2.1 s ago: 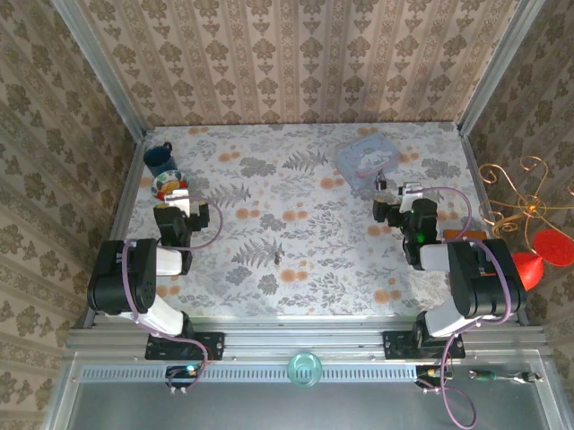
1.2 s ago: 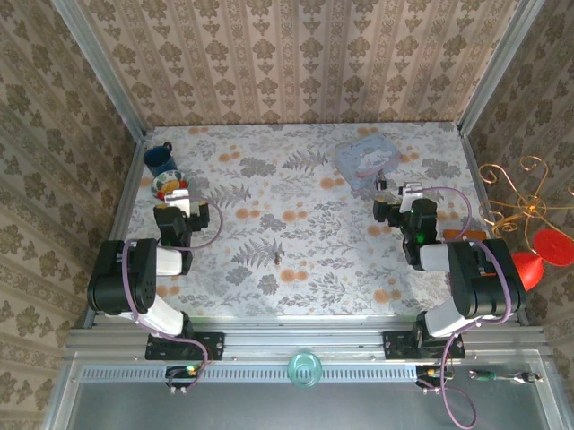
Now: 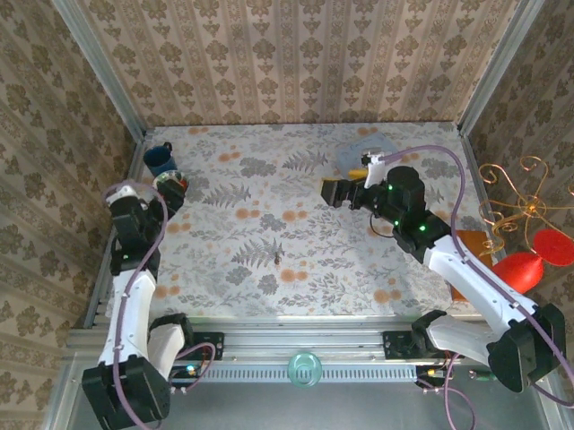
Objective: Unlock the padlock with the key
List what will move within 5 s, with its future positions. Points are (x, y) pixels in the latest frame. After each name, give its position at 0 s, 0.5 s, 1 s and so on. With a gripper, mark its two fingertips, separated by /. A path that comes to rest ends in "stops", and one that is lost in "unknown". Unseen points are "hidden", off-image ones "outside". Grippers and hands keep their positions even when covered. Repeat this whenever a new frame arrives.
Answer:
robot's left gripper: (153, 204)/(174, 184) (207, 220)/(233, 213) (195, 228)/(227, 225) (164, 234)/(198, 223) (165, 239)/(197, 227) (165, 239)/(197, 227) (168, 239)/(200, 227) (215, 207)/(236, 201) (264, 215)/(280, 217) (269, 220)/(285, 223) (270, 221)/(286, 225)
robot's right gripper: (323, 181)/(348, 174) (286, 230)/(311, 227) (269, 255)/(287, 254) (270, 259)/(282, 257) (272, 259)/(280, 257) (277, 261)/(282, 260) (282, 258)/(282, 258) (276, 242)/(277, 241) (279, 238)/(279, 237) (277, 236)/(278, 236) (274, 238)/(275, 237)

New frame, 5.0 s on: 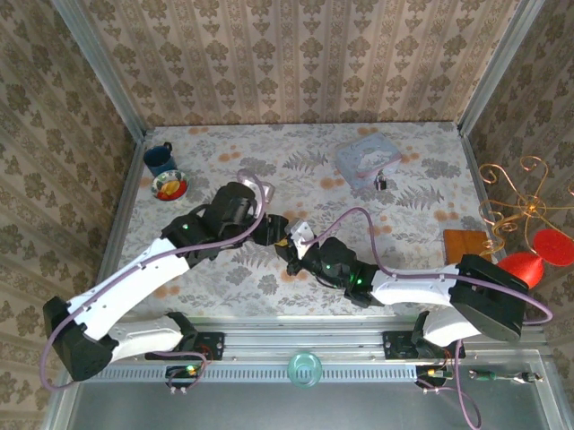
small metal key: hidden hidden hidden hidden hidden hidden hidden (281, 214) (270, 217) (270, 240) (270, 243)
robot's left gripper: (269, 221)/(285, 224) (273, 222)/(286, 226) (275, 222)/(285, 225) (277, 219)/(282, 220) (267, 215)/(268, 215) (256, 209)/(257, 209) (274, 205)/(275, 204) (280, 204)/(281, 204) (268, 202)/(268, 201) (265, 221)/(265, 221) (263, 225)/(264, 225)
robot's right gripper: (274, 238)/(275, 237) (274, 237)/(275, 236) (275, 233)/(276, 233) (274, 231)/(275, 231) (274, 227)/(282, 223) (286, 227)/(296, 222) (285, 224)/(293, 220) (292, 221)/(297, 219) (279, 245)/(286, 236) (272, 253)/(280, 241) (268, 247)/(274, 238)

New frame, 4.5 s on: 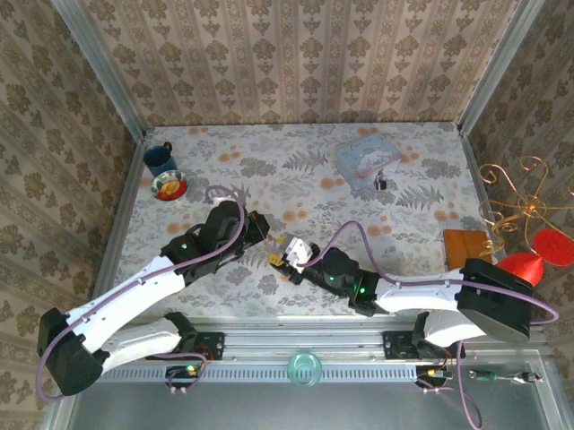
small metal key: (270, 242) (270, 243) (269, 243) (287, 237) (332, 219) (366, 216) (377, 221) (382, 223) (384, 224) stops
robot's left gripper: (265, 221)/(265, 221) (263, 225)/(264, 225) (263, 227)/(264, 226) (267, 224)/(267, 223) (263, 175)/(286, 179) (302, 165)/(322, 185) (332, 157)/(350, 178) (375, 177)/(390, 188) (365, 197)/(383, 197) (370, 188)/(386, 185) (363, 183)/(377, 181)
robot's right gripper: (271, 253)/(278, 241) (268, 246)/(275, 238) (268, 243)/(273, 238) (272, 239)/(273, 238) (329, 223)/(330, 222) (371, 220)/(371, 220) (378, 228)/(378, 228) (382, 227)/(383, 227) (382, 230)/(382, 230) stops

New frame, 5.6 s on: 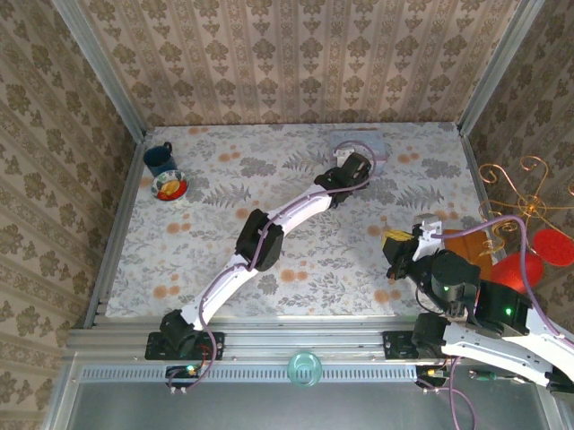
small metal key: (386, 227) (386, 227) (358, 230) hidden hidden hidden hidden hidden (307, 260) (304, 255) (303, 252)
light blue box: (359, 154) (349, 155) (293, 173) (273, 198) (278, 211) (278, 213) (278, 213) (280, 214) (287, 216) (292, 216) (296, 216)
robot's left gripper: (345, 175)/(361, 172) (347, 175)/(350, 174) (283, 193)/(286, 192) (282, 230)/(285, 230) (280, 244)/(290, 243) (277, 244)/(290, 243) (283, 239)/(288, 239) (289, 240)/(292, 240) (294, 244)/(296, 243) (299, 240)/(302, 239) (301, 238)/(303, 237)
robot's right gripper: (384, 233)/(385, 233) (384, 233)/(385, 233) (361, 237)/(362, 237) (329, 254)/(330, 253) (323, 267)/(324, 267) (320, 272)/(321, 272) (318, 276)/(319, 276) (313, 270)/(314, 270) (309, 260)/(310, 260) (307, 255)/(308, 255) (306, 256)/(306, 256)

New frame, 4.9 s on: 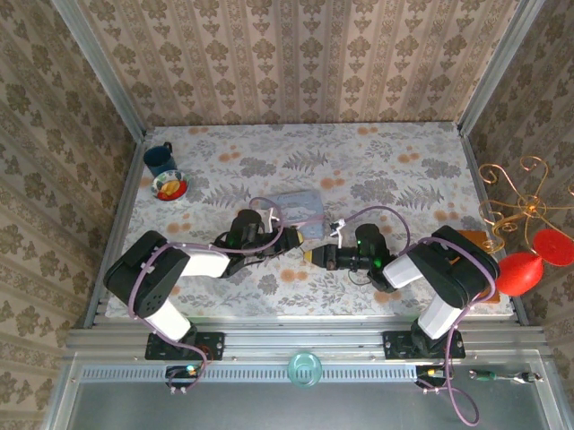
small metal key: (303, 252) (305, 251) (306, 250) (307, 249) (307, 247) (307, 244) (306, 243) (306, 241) stops
robot's left gripper: (301, 239)/(303, 238) (303, 236)/(304, 235) (303, 235)/(305, 233) (303, 235)/(304, 233) (303, 235)/(305, 234) (304, 234)/(305, 233) (303, 233)/(305, 231) (304, 231)/(305, 230) stops
robot's right gripper: (306, 256)/(306, 256) (308, 254)/(308, 254) (309, 254)/(309, 253) (310, 253)/(310, 253) (310, 250)/(310, 250) (310, 249)/(310, 249) (309, 247)/(309, 247) (310, 245)/(310, 245) (310, 243)/(310, 243) stops

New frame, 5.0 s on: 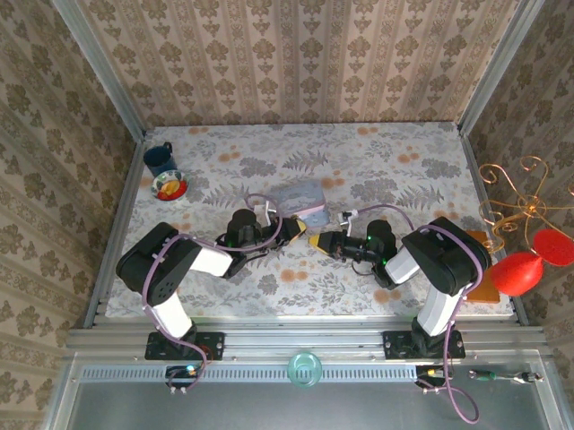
small metal key: (309, 237) (309, 236) (310, 235) (310, 234) (311, 235) (317, 247) (317, 255) (317, 259) (316, 259) (313, 255) (311, 250)
small black padlock: (303, 229) (303, 229) (304, 228) (304, 228) (303, 230) (300, 242) hidden hidden hidden hidden hidden
light blue box: (298, 207) (298, 206) (298, 205) (298, 204) (299, 206) (298, 216) stops
robot's left gripper: (305, 228)/(306, 227) (304, 227)/(306, 226) (304, 227)/(306, 226) (305, 226)/(307, 225) (304, 228)/(306, 227) (298, 242)/(300, 241) (283, 247)/(292, 245) (283, 247)/(298, 247) (284, 241)/(294, 242) stops
robot's right gripper: (312, 240)/(312, 240) (312, 239)/(313, 239) (313, 237)/(313, 238) (314, 236)/(314, 236) (315, 235)/(315, 236) (321, 248)/(321, 249) (322, 256)/(322, 256) (321, 260)/(322, 260) (321, 260)/(321, 260) (319, 256)/(320, 256) (316, 252)/(316, 252)

